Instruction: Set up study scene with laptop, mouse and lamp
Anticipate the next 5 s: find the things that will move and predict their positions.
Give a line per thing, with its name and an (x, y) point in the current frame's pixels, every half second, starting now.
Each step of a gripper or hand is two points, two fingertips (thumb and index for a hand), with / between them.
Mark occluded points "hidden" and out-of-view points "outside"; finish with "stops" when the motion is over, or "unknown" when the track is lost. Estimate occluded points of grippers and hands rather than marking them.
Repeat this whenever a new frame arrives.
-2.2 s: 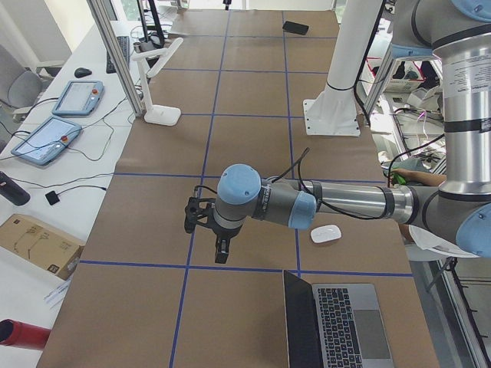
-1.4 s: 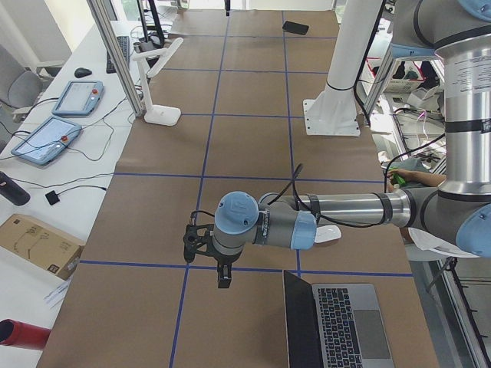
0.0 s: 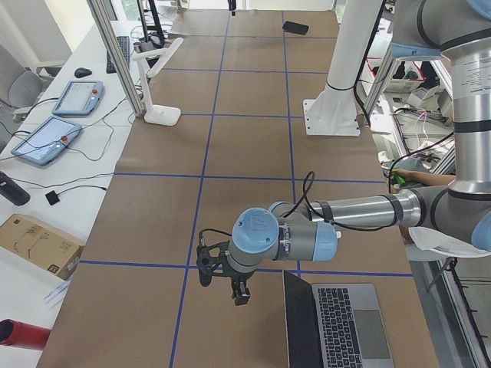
grey open laptop: (334, 326) (334, 326) (334, 326) (334, 326) (334, 326) (334, 326) (334, 326) (334, 326) (332, 327) (305, 313) (263, 290)
left gripper: (240, 304)/(244, 298) (264, 324)/(270, 319) (289, 343)/(296, 339) (296, 351)/(305, 349) (291, 350)/(302, 350) (289, 349)/(300, 349) (288, 351)/(296, 351) (287, 353)/(293, 353) (285, 351)/(290, 351) (262, 323)/(268, 323) (228, 278)/(233, 279)

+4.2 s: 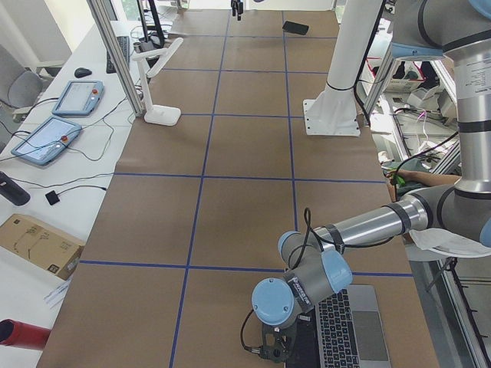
grey open laptop: (331, 327) (289, 304) (247, 281) (215, 248) (207, 191) (220, 157) (233, 141) (226, 137) (220, 133) (215, 131) (212, 130)
left gripper: (284, 350)/(289, 350) (250, 306)/(255, 306) (215, 261)/(220, 262) (190, 211)/(194, 212) (184, 148)/(188, 149) (198, 115)/(202, 115) (212, 101)/(216, 101) (206, 99)/(210, 99) (200, 98)/(203, 98) (195, 97)/(198, 97) (190, 97)/(194, 97)

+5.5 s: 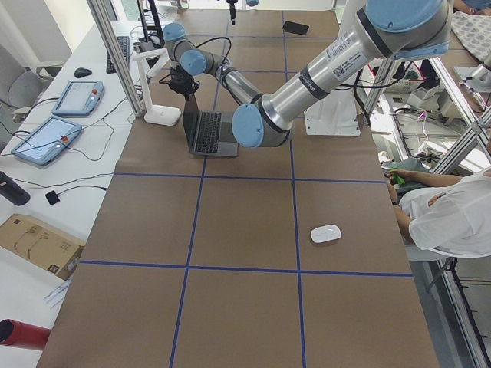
left gripper: (186, 97)/(189, 97) (187, 96)/(191, 96) (192, 95)/(197, 95) (204, 94)/(209, 93) (217, 108)/(222, 106) (229, 127)/(235, 123) (233, 135)/(239, 130) (232, 135)/(238, 131) (232, 134)/(238, 129) (231, 131)/(237, 127) (231, 129)/(237, 125)
right gripper: (232, 23)/(234, 25) (232, 23)/(234, 25) (232, 23)/(234, 24) (231, 22)/(233, 24) (240, 21)/(243, 23) (251, 20)/(257, 23) (262, 18)/(270, 20) (271, 17)/(278, 17) (274, 16)/(281, 16) (276, 17)/(283, 16) (278, 18)/(284, 17)

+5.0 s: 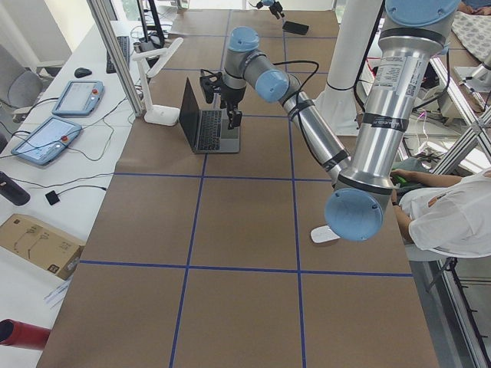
right gripper: (278, 18)/(284, 17) (277, 21)/(283, 18) (279, 21)/(285, 19) (281, 22)/(288, 19) (284, 23)/(290, 19) (285, 23)/(290, 20) (286, 23)/(291, 20) (288, 23)/(293, 19) stops

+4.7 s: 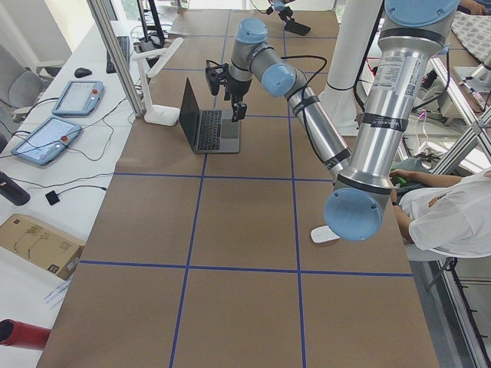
black mouse pad: (297, 28) (295, 27) (292, 26) (282, 25) (258, 27) (247, 45) (236, 64) (230, 73) (226, 80) (227, 87) (228, 90)
left gripper: (235, 122)/(242, 118) (235, 121)/(242, 117) (236, 120)/(243, 116) (237, 121)/(243, 117) (237, 125)/(244, 121) (237, 129)/(244, 125) (238, 133)/(245, 128) (238, 133)/(245, 128) (238, 133)/(245, 128) stops
right gripper: (291, 22)/(293, 21) (288, 19)/(291, 18) (286, 17)/(288, 16) (276, 14)/(278, 13) (252, 15)/(254, 15) (239, 33)/(242, 32) (227, 51)/(229, 50) (221, 59)/(223, 58) (216, 65)/(218, 65) (218, 71)/(220, 70) (219, 74)/(221, 73)

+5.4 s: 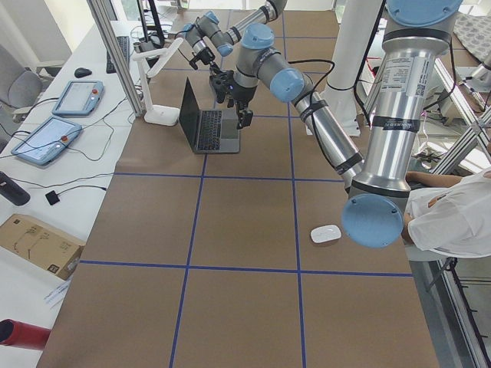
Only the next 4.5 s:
left gripper: (239, 129)/(247, 125) (240, 127)/(249, 123) (241, 125)/(250, 121) (242, 123)/(250, 120) (242, 123)/(250, 120) (242, 123)/(250, 120) (250, 140)/(257, 136) (259, 159)/(265, 155) (273, 191)/(279, 187) (289, 228)/(295, 225)
right gripper: (219, 74)/(221, 73) (216, 72)/(221, 69) (213, 70)/(218, 67) (211, 66)/(217, 63) (215, 58)/(220, 56) (218, 51)/(224, 49) (225, 35)/(230, 34) (233, 19)/(236, 18) (236, 12)/(238, 12) (236, 10)/(239, 10)
hand on the right: (400, 176)/(395, 176) (456, 145)/(453, 136) (475, 136)/(472, 123) (473, 137)/(470, 124) (473, 138)/(470, 125) (473, 138)/(470, 126) outside outside outside (394, 174)/(388, 175)

